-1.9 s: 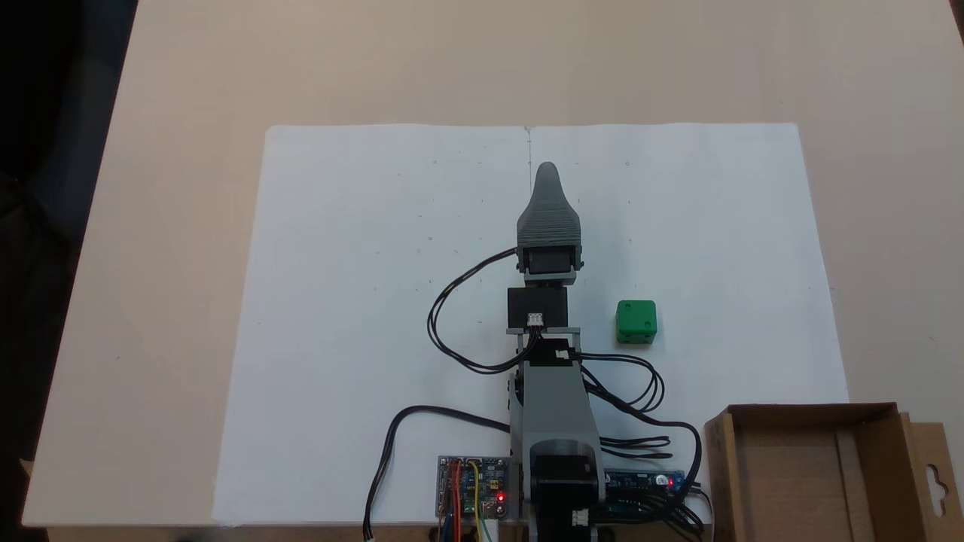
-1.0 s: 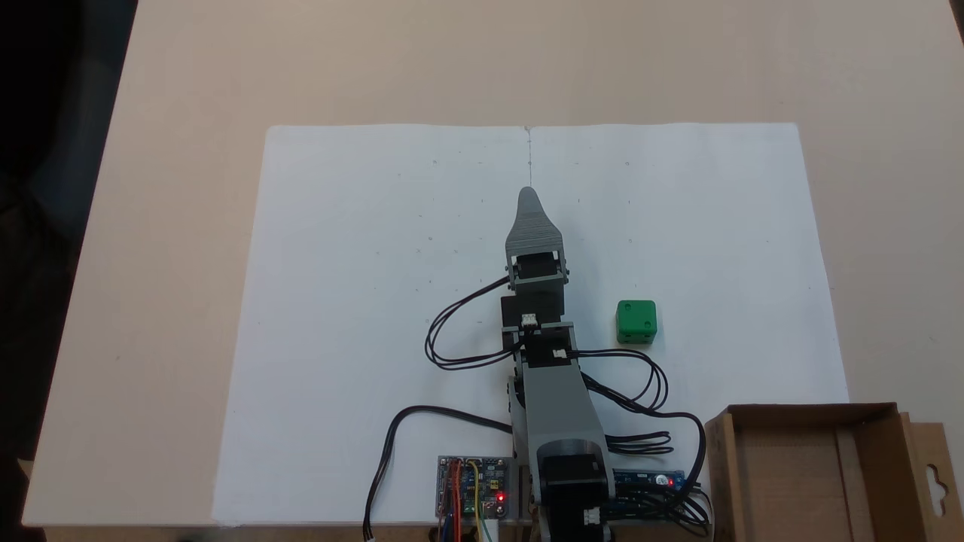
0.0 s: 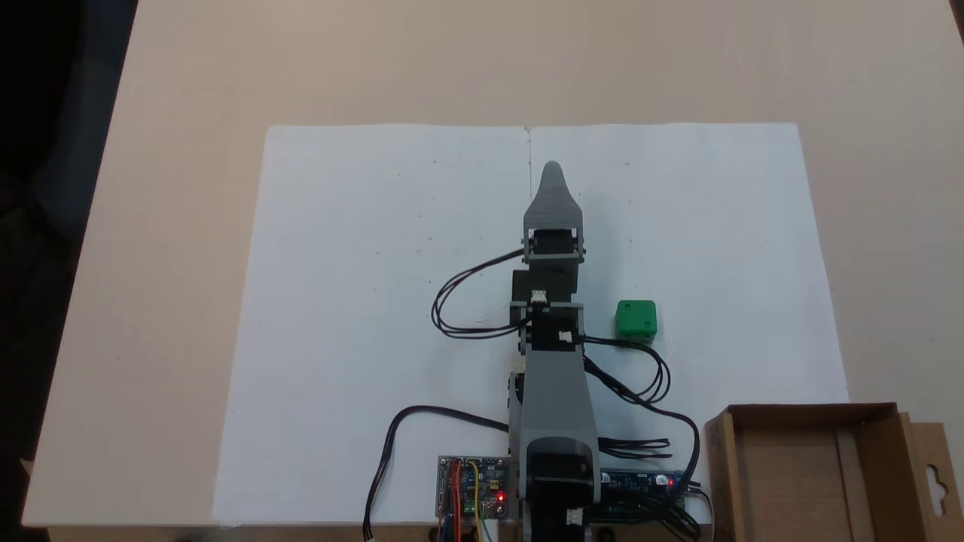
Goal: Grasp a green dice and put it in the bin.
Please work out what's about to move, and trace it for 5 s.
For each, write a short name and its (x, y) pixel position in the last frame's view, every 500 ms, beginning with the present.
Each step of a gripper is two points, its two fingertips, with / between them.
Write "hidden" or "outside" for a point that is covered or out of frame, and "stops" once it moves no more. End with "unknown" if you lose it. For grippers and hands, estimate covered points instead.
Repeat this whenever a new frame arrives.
gray robot gripper: (551, 163)/(551, 172) (593, 129)/(592, 140) (714, 244)/(703, 253) (695, 294)/(687, 289) (677, 344)/(670, 325) (658, 364)/(644, 328) (662, 368)/(640, 320) (651, 357)/(633, 309) (653, 349)/(634, 302) stops

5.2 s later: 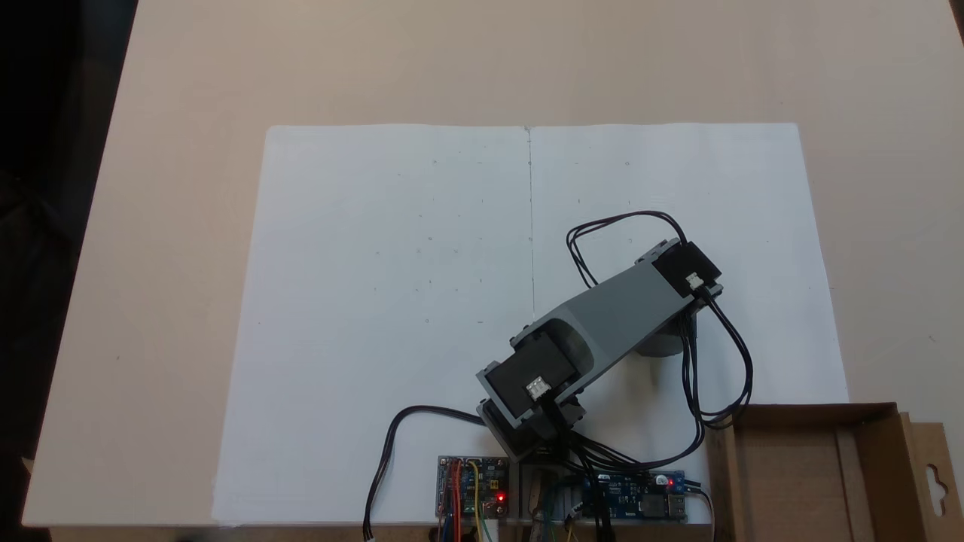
gray robot gripper: (646, 348)/(634, 303) (643, 349)/(631, 303) (639, 349)/(628, 304) (635, 343)/(625, 301) (638, 341)/(628, 302) (651, 332)/(641, 299) (703, 292)/(690, 274) (756, 252)/(739, 248) (790, 306)/(768, 300) (812, 421)/(782, 403) (839, 405)/(808, 390)

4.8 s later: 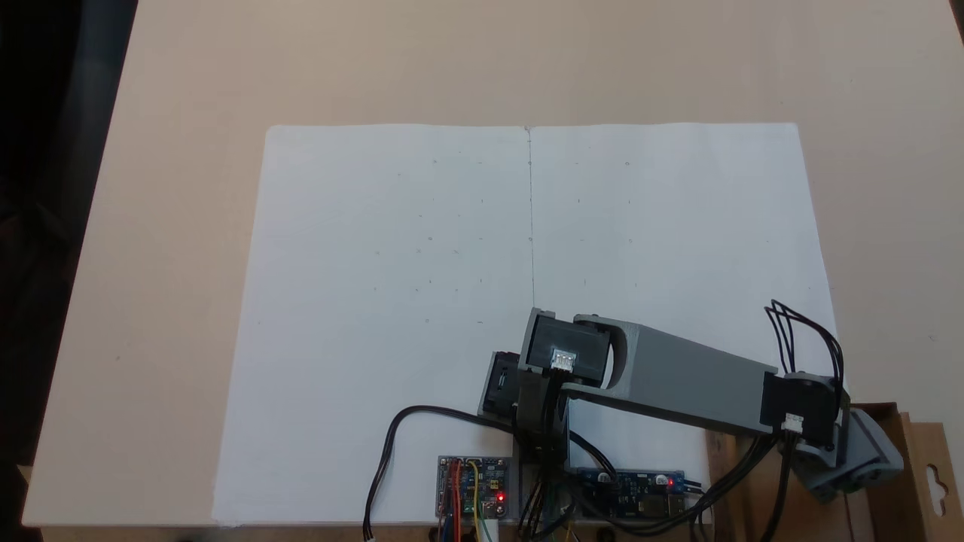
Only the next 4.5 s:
gray robot gripper: (825, 491)/(791, 465) (858, 277)/(835, 277) (778, 107)/(767, 121) (575, 84)/(574, 95) (528, 180)/(528, 189) (540, 177)/(540, 186) (547, 170)/(547, 179) stops

